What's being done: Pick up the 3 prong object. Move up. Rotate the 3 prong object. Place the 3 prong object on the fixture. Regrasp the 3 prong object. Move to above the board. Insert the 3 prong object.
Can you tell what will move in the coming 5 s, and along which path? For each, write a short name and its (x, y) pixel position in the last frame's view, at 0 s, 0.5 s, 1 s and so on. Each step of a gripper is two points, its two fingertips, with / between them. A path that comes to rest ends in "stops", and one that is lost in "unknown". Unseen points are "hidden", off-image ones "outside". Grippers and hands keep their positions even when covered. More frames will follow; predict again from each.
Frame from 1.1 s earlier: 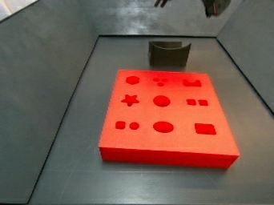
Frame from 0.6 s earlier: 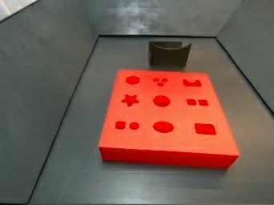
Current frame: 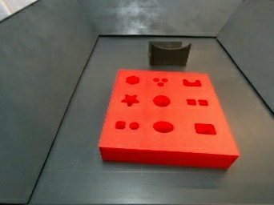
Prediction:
brown three-prong object: hidden hidden hidden hidden hidden (158, 3) (164, 17) (168, 36) (170, 44) (167, 49) (167, 52)
gripper: outside outside outside outside outside outside (181, 5)/(160, 1) (182, 30)/(165, 25) (183, 40)/(168, 34) (181, 46)/(168, 40) (182, 49)/(170, 42)

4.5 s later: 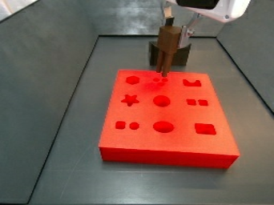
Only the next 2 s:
brown three-prong object: (167, 49) (167, 52) (166, 56) (164, 63) (163, 71)
gripper: (181, 46)/(168, 40) (182, 49)/(170, 42) (180, 53)/(168, 46) (177, 61)/(165, 54) (174, 72)/(163, 64)

